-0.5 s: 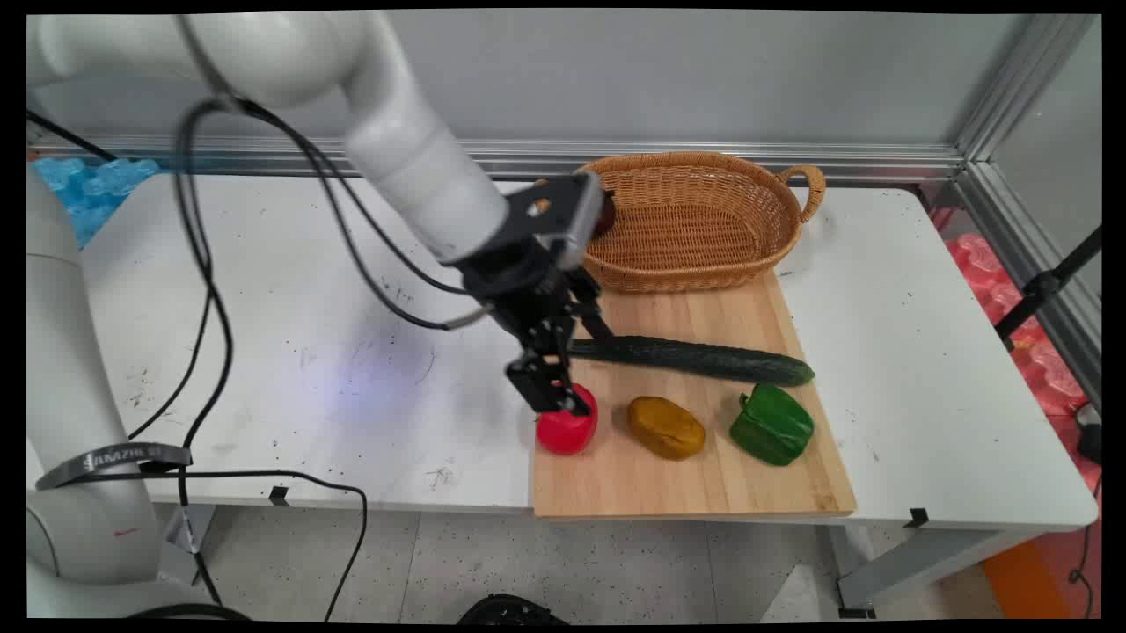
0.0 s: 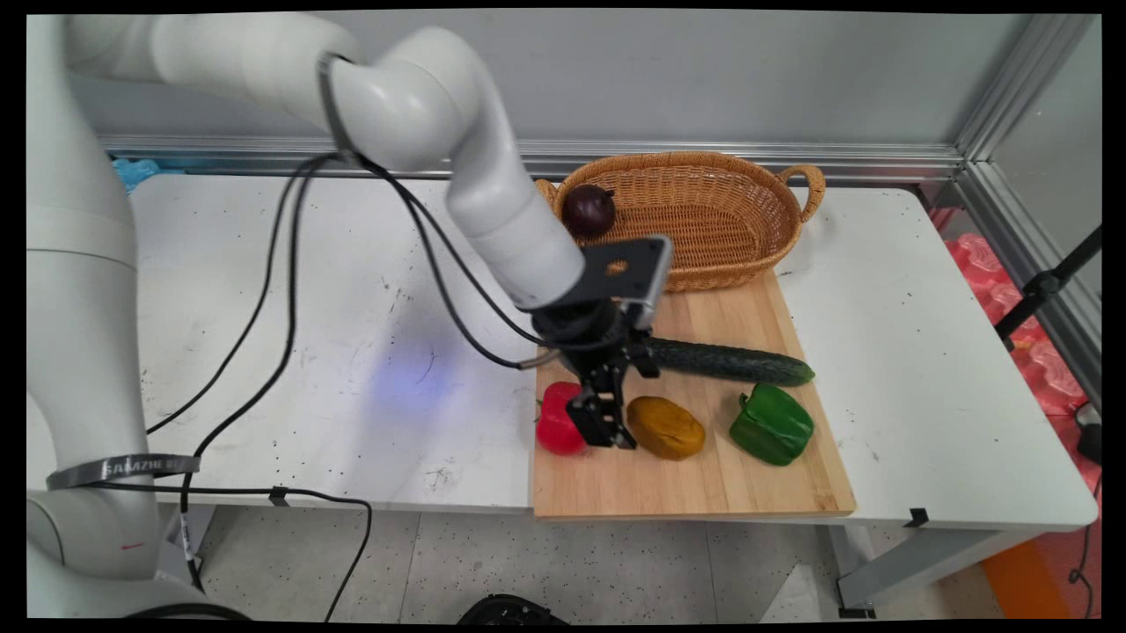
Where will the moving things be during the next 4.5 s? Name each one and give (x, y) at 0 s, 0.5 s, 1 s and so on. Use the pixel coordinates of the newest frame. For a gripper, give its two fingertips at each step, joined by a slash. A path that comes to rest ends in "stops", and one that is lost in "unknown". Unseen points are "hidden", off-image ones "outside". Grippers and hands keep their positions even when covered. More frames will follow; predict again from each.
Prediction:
yellow-brown potato: (665, 427) (665, 425) (665, 422) (660, 383) (644, 296) (627, 205) (629, 169) (633, 157) (641, 190) (642, 207)
black robot gripper: (626, 443)/(651, 375) (643, 446)/(662, 385) (659, 448)/(672, 396) (657, 411)/(669, 359) (646, 324)/(652, 274) (636, 231)/(633, 187) (642, 189)/(632, 153) (649, 172)/(635, 141) (656, 204)/(643, 174) (662, 220)/(646, 190)

